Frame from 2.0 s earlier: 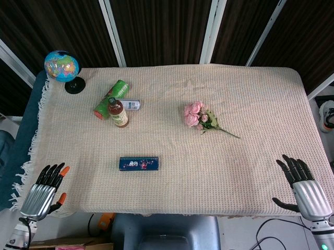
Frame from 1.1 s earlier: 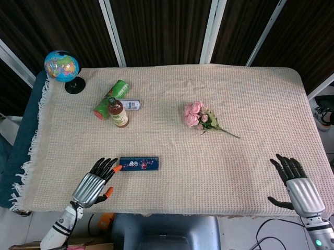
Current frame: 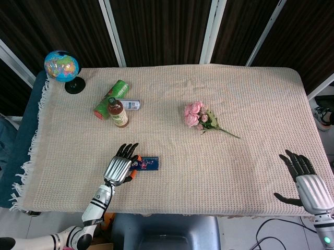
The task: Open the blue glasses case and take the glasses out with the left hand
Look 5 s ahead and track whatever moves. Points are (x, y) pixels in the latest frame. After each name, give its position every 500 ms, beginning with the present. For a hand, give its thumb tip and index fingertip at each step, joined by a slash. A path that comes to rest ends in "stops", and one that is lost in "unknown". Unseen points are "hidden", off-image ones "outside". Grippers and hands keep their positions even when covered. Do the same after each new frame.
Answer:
blue glasses case: (139, 164) (139, 164) (139, 162) (138, 161) (139, 157) (139, 156) (138, 158) (131, 168) (131, 183) (142, 191) (150, 194)
thin-framed glasses: hidden hidden hidden (138, 165) (138, 165) (138, 165) (138, 166) (136, 174) (139, 184) (151, 188) (158, 188)
left robot hand: (135, 170)/(140, 158) (136, 169)/(140, 158) (136, 167)/(140, 157) (135, 152)/(139, 146) (133, 153)/(139, 143) (122, 162)/(129, 157) (120, 167)/(126, 164) (121, 179)/(127, 177) (131, 195)/(138, 192) (147, 201)/(155, 197) (159, 195)/(166, 191)
right robot hand: (275, 194)/(280, 155) (275, 193)/(280, 155) (275, 193)/(280, 155) (276, 193)/(283, 154) (276, 193)/(282, 154) (274, 194)/(279, 155) (274, 194)/(279, 155) (273, 194)/(279, 155) (275, 195)/(282, 156) (280, 196)/(288, 156) (283, 196)/(293, 156)

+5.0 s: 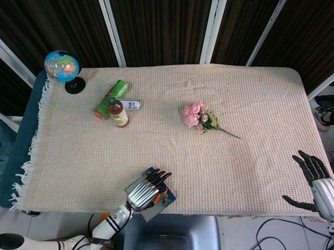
blue glasses case: (150, 194) (156, 189) (158, 179) (159, 174) (159, 174) (159, 174) (159, 174) (159, 175) (158, 175) (157, 172) (155, 167)
thin-framed glasses: (158, 188) (159, 179) (158, 169) (156, 164) (156, 164) (156, 164) (156, 164) (156, 165) (156, 165) (156, 162) (155, 160)
left robot hand: (159, 195)/(166, 191) (162, 182)/(169, 179) (159, 171)/(166, 165) (155, 168)/(164, 157) (153, 164)/(158, 153) (155, 163)/(159, 152) (156, 162)/(159, 153) (156, 163)/(160, 154) (157, 163)/(161, 155) (157, 160)/(161, 152) (155, 156)/(159, 148)
right robot hand: (283, 196)/(293, 156) (288, 195)/(300, 155) (288, 195)/(300, 154) (286, 195)/(297, 154) (284, 196)/(293, 155) stops

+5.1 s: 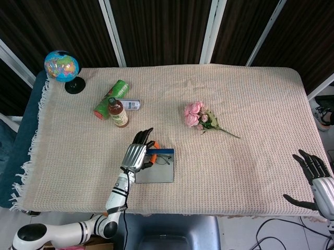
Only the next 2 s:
blue glasses case: (154, 166) (154, 165) (148, 159) (140, 156) (140, 155)
thin-framed glasses: (154, 159) (156, 178) (156, 182) stops
left robot hand: (155, 155)/(159, 147) (154, 154)/(157, 146) (148, 148)/(151, 140) (138, 147)/(141, 137) (137, 154)/(139, 133)

